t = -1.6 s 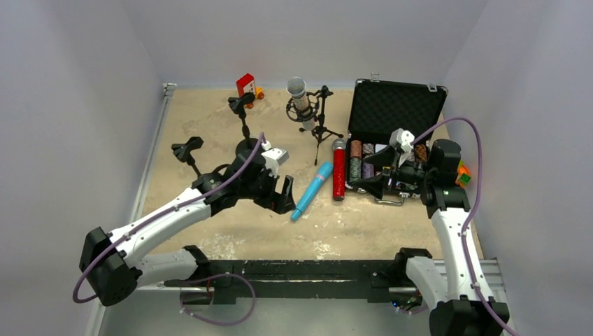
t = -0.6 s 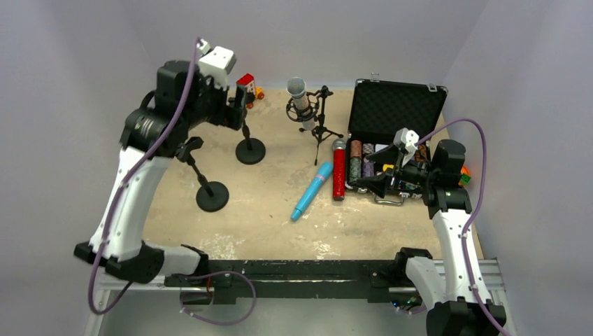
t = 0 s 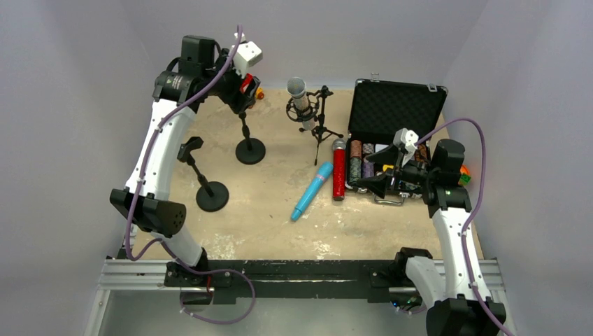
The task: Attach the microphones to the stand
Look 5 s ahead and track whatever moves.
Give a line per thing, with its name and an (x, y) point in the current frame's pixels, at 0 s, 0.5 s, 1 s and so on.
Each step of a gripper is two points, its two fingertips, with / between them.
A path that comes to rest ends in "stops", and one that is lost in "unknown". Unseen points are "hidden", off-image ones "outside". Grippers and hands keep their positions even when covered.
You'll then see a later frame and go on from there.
black round-base microphone stand: (246, 133) (246, 133) (246, 134) (247, 138) (256, 162) (266, 177) stops
robot's left gripper: (237, 83)/(254, 101) (247, 95)/(254, 105) (248, 98)/(251, 102) (246, 114)/(248, 118) (255, 133)/(257, 137) (268, 153)/(269, 157) (263, 145)/(273, 161) (235, 125)/(259, 148) (279, 152)/(298, 173) (300, 173)/(320, 193) (298, 179)/(319, 197)

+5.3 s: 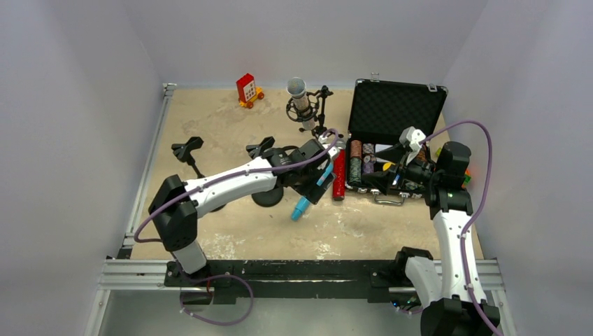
blue microphone: (311, 191) (313, 192) (313, 193) (317, 191) (334, 184) (344, 162) (354, 139) (358, 144) (358, 154) (356, 167) (353, 175)
robot's left gripper: (297, 181)/(317, 197) (301, 197)/(313, 206) (302, 203)/(310, 209) (298, 206)/(305, 212) (316, 188)/(324, 194) (325, 168)/(333, 171) (334, 154)/(343, 156) (341, 159)/(349, 161) (334, 173)/(347, 180) (325, 172)/(334, 188) (343, 159)/(353, 176)
robot's right gripper: (363, 174)/(375, 154) (363, 174)/(375, 154) (363, 174)/(375, 154) (362, 175)/(373, 155) (360, 181)/(367, 160) (351, 171)/(355, 162) (347, 144)/(351, 150) (345, 140)/(346, 144) (345, 150)/(348, 150) (344, 178)/(344, 170) (341, 189)/(340, 180)

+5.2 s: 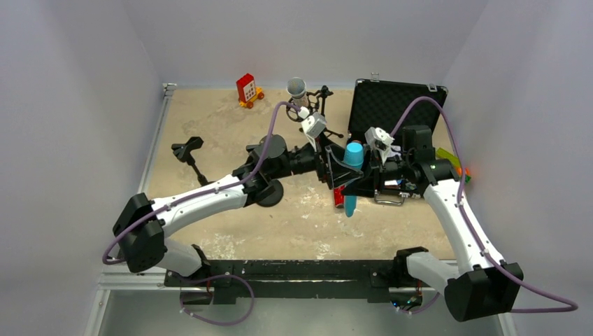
blue microphone: (352, 177) (346, 169) (343, 161) (341, 160) (339, 162) (338, 165) (339, 165) (343, 163) (344, 162) stops
black round-base microphone stand: (265, 174) (265, 174) (265, 174) (265, 174) (265, 174) (265, 174) (265, 174) (265, 174) (268, 176) (293, 197) (303, 202)
robot's left gripper: (353, 155)/(362, 172) (355, 151)/(361, 161) (343, 138)/(351, 146) (345, 138)/(352, 145) (306, 145)/(319, 166) (246, 154)/(266, 174) (256, 132)/(277, 151) (266, 138)/(276, 146) (273, 146)/(275, 149) (298, 165)/(299, 168) (312, 166)/(316, 181)

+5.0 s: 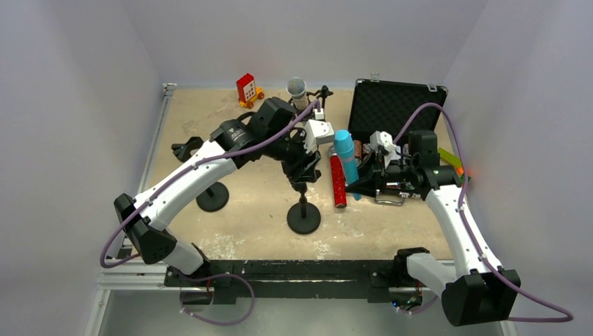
blue microphone: (347, 162) (346, 170) (334, 170) (328, 167) (327, 165) (315, 172) (315, 174) (319, 175) (320, 176) (319, 174) (293, 149)
black round-base microphone stand: (303, 202) (305, 203) (305, 203) (305, 203) (305, 203) (305, 203) (305, 203) (306, 204) (306, 204) (306, 203) (282, 185)
robot's left gripper: (312, 166)/(316, 179) (294, 161)/(300, 191) (290, 181)/(298, 210) (301, 167)/(309, 196) (306, 177)/(308, 184) (304, 178)/(306, 188) (302, 178)/(305, 190) (293, 178)/(300, 204) (301, 189)/(307, 209) (309, 184)/(313, 197) (299, 185)/(299, 186)
robot's right gripper: (345, 187)/(345, 179) (345, 192)/(344, 182) (337, 189)/(336, 178) (332, 187)/(330, 177) (330, 188)/(329, 178) (322, 195)/(320, 185) (317, 198)/(314, 188) (328, 201)/(324, 179) (337, 198)/(333, 174) stops

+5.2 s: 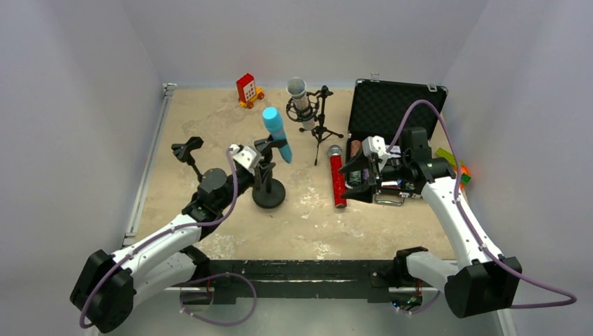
blue microphone: (277, 134) (273, 106) (269, 78) (270, 86) stops
black round-base microphone stand: (268, 174) (269, 149) (270, 124) (272, 128) stops
black round-base microphone stand: (202, 177) (202, 177) (202, 177) (202, 177) (202, 177) (202, 177) (202, 177) (202, 177) (202, 181) (249, 190) (284, 190)
robot's left gripper: (272, 161)/(274, 162) (260, 121)/(261, 122) (267, 109)/(269, 109) (260, 114)/(278, 116) (254, 137)/(275, 142) (234, 161)/(256, 174) (187, 130)/(218, 144) (183, 132)/(209, 145) (203, 145)/(206, 146) (256, 155)/(259, 158) (298, 157)/(300, 161)
robot's right gripper: (341, 195)/(338, 172) (342, 193)/(341, 170) (343, 191)/(342, 169) (344, 191)/(343, 169) (346, 190)/(345, 167) (347, 189)/(347, 167) stops

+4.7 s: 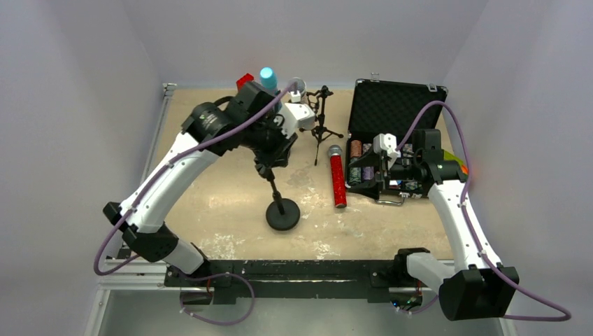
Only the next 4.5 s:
red glitter microphone: (337, 176) (337, 176) (337, 176) (337, 176) (337, 176) (336, 176) (333, 176) (333, 175) (345, 168) (358, 162)
black round-base microphone stand: (276, 195) (291, 186) stops
robot's left gripper: (284, 159)/(286, 162) (301, 156)/(304, 159) (300, 140)/(316, 158) (242, 163)/(267, 182) (240, 187)/(264, 198) (240, 190)/(264, 199) (240, 190)/(263, 199) (239, 191)/(263, 199) (238, 192)/(261, 200) (239, 185)/(259, 199)
robot's right gripper: (349, 189)/(349, 166) (349, 187)/(350, 165) (347, 182)/(350, 163) (341, 180)/(350, 167) (329, 181)/(341, 176) (328, 173)/(343, 168) (327, 174)/(343, 172) (326, 176)/(339, 174) (327, 183)/(336, 182) (343, 172)/(351, 170)

